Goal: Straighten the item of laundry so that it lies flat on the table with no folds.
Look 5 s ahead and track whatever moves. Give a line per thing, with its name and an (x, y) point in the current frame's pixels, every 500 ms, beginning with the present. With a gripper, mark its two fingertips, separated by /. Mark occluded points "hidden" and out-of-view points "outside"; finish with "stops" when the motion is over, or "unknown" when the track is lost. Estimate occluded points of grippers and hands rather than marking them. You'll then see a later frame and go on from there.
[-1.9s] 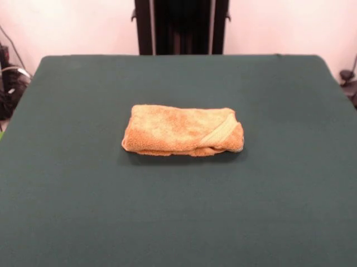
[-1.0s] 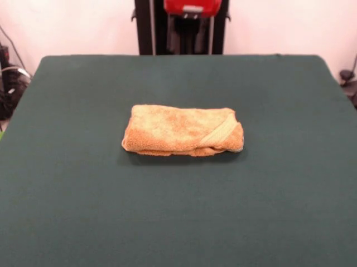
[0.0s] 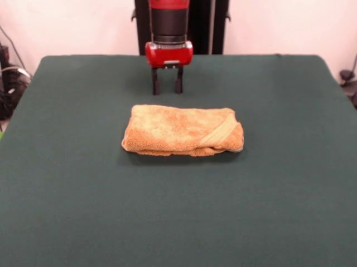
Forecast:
gripper: (178, 93)/(162, 94) (178, 92)/(163, 95) (178, 92)/(163, 95) (178, 93)/(163, 95) (179, 93)/(163, 96) (179, 93)/(163, 97) (180, 94)/(163, 97) (174, 91)/(157, 93) (173, 72)/(153, 73) (176, 62)/(155, 62) (172, 75)/(153, 76)

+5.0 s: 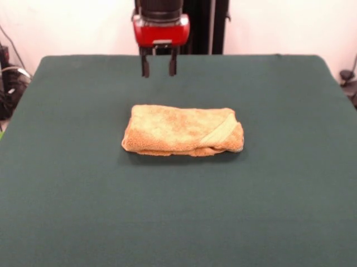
gripper: (172, 75)/(153, 76) (158, 93)/(140, 94) (157, 96)/(140, 98) (156, 94)/(140, 98) (156, 94)/(140, 99) (156, 94)/(140, 99) (157, 94)/(140, 100) (156, 94)/(140, 101) (159, 107)/(141, 115) (160, 111)/(141, 119) (139, 113)/(139, 113)

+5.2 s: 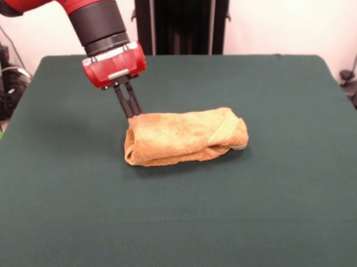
gripper: (138, 114)/(138, 114) (145, 121)/(145, 121) (176, 122)/(157, 131) (178, 125)/(158, 134) (170, 120)/(151, 129) (148, 111)/(127, 119) (144, 121)/(123, 129) (160, 132)/(141, 140) (171, 137)/(152, 145) (170, 137)/(153, 145) (163, 141)/(163, 141)

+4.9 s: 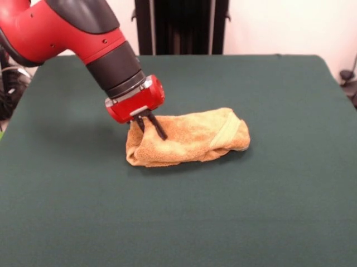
orange towel: (186, 138) (185, 137) (184, 134) (187, 123) (192, 111) (197, 106) (206, 101) (224, 91) (245, 71) (262, 56) (264, 55)
gripper: (163, 141)/(163, 141) (162, 138)/(161, 138) (165, 126)/(164, 127) (175, 107)/(175, 107) (184, 95)/(183, 95) (194, 90)/(193, 90) (206, 83)/(206, 83) (235, 64)/(235, 64) (268, 24)/(268, 25) (282, 11)/(282, 12) (280, 15)/(280, 16)

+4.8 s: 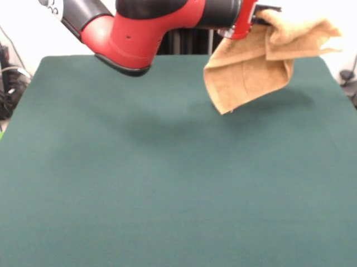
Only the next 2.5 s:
orange towel: (264, 56) (263, 55) (283, 43) (280, 24) (258, 4) hidden
gripper: (282, 13)/(282, 14) (282, 15)/(282, 16) (295, 1)/(295, 2) outside outside outside

